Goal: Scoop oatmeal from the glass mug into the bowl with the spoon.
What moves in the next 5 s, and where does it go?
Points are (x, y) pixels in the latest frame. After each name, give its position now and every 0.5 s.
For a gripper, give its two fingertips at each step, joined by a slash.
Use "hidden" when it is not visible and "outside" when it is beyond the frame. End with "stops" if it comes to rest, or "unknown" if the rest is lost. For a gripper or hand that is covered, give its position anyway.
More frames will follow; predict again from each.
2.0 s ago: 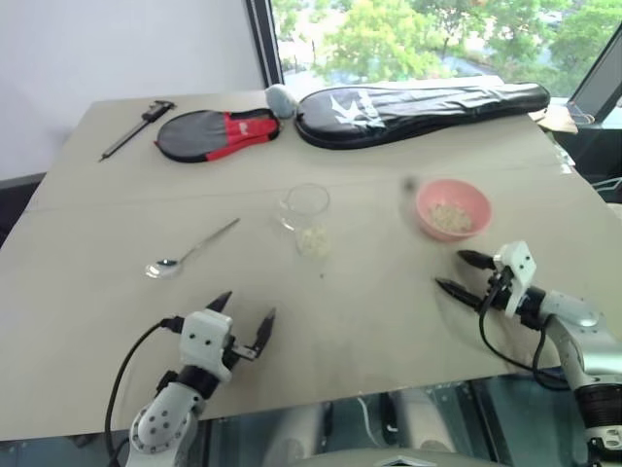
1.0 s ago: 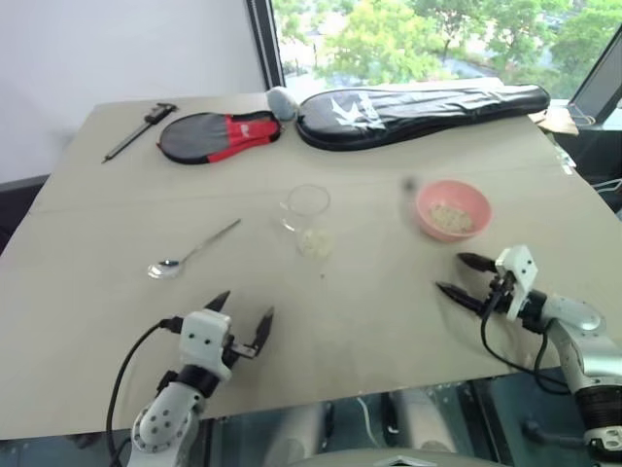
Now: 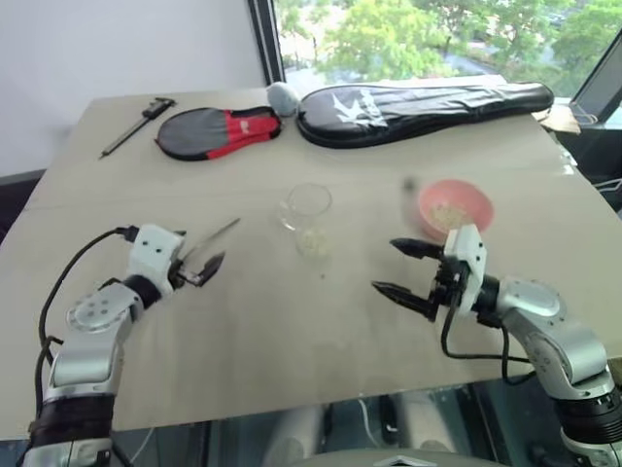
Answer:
metal spoon: (191, 250) (184, 242) (174, 232) (164, 209) (244, 153) (313, 113) (314, 120) (313, 116) (346, 103) (378, 89) (375, 102)
left gripper: (186, 233)/(224, 252) (183, 228)/(211, 243) (175, 223)/(191, 231) (166, 204)/(173, 207) (237, 153)/(244, 158) (300, 114)/(306, 121) (316, 118)/(321, 125) (243, 79)/(297, 144) (241, 129)/(287, 176) (239, 180)/(277, 209) (257, 191)/(279, 210)
right gripper: (390, 241)/(371, 283) (391, 236)/(370, 275) (391, 230)/(369, 269) (389, 220)/(366, 259) (356, 148)/(324, 178) (328, 93)/(291, 114) (319, 98)/(313, 102) (331, 83)/(326, 87) (365, 71)/(360, 75) (399, 60)/(394, 64) (393, 71)/(388, 75)

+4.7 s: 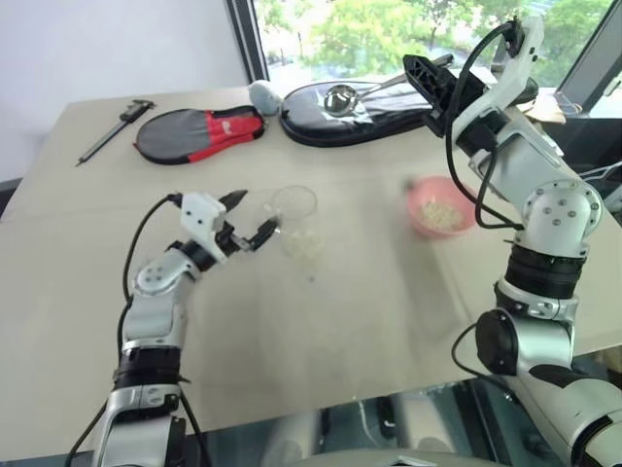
metal spoon: (388, 85) (366, 114) (346, 162) (336, 207) (337, 211) (343, 203) (350, 194) (378, 179) (401, 169) (416, 164) (431, 159)
glass mug: (296, 223) (296, 223) (304, 218) (315, 216) (319, 218) (321, 217) (322, 217) (334, 209) (339, 203) (337, 200) (335, 197)
left gripper: (247, 190)/(279, 218) (264, 192)/(280, 205) (282, 188)/(287, 193) (295, 186)/(299, 191) (299, 187)/(303, 192) (301, 186)/(305, 190) (303, 184)/(307, 189) (313, 176)/(317, 181) (317, 170)/(321, 175) (313, 168)/(317, 173) (309, 166)/(314, 171)
right gripper: (408, 54)/(403, 58) (383, 82)/(378, 86) (357, 132)/(351, 137) (333, 185)/(329, 191) (335, 190)/(331, 196) (350, 178)/(346, 183) (365, 166)/(361, 170) (394, 152)/(389, 156) (418, 146)/(413, 150) (437, 142)/(432, 148) (456, 138)/(452, 145)

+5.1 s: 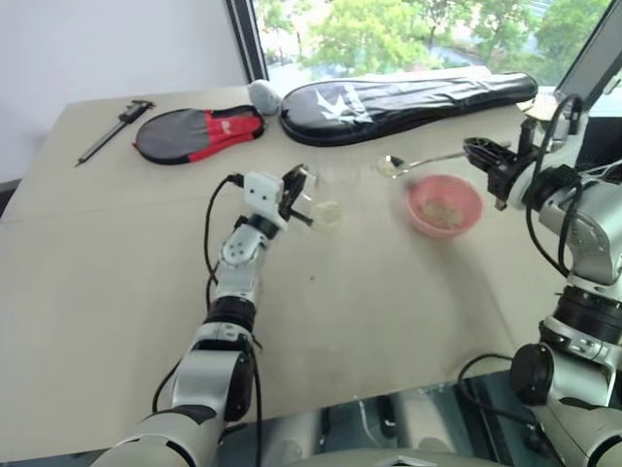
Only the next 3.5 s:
metal spoon: (442, 159) (465, 183) (466, 183) (450, 137) (376, 166) (345, 201) (335, 220) (332, 221)
glass mug: (330, 196) (311, 206) (297, 212) (302, 218) (311, 223) (317, 223) stops
left gripper: (302, 164)/(307, 169) (283, 181)/(288, 185) (269, 190)/(274, 194) (273, 195)/(279, 199) (283, 199)/(289, 203) (291, 198)/(298, 203) (285, 204)/(300, 212) (269, 227)/(291, 238)
right gripper: (467, 139)/(464, 146) (488, 161)/(484, 167) (476, 161)/(472, 166) (462, 111)/(457, 115) (391, 137)/(385, 141) (374, 140)/(353, 149) (380, 133)/(347, 146) (399, 140)/(367, 161)

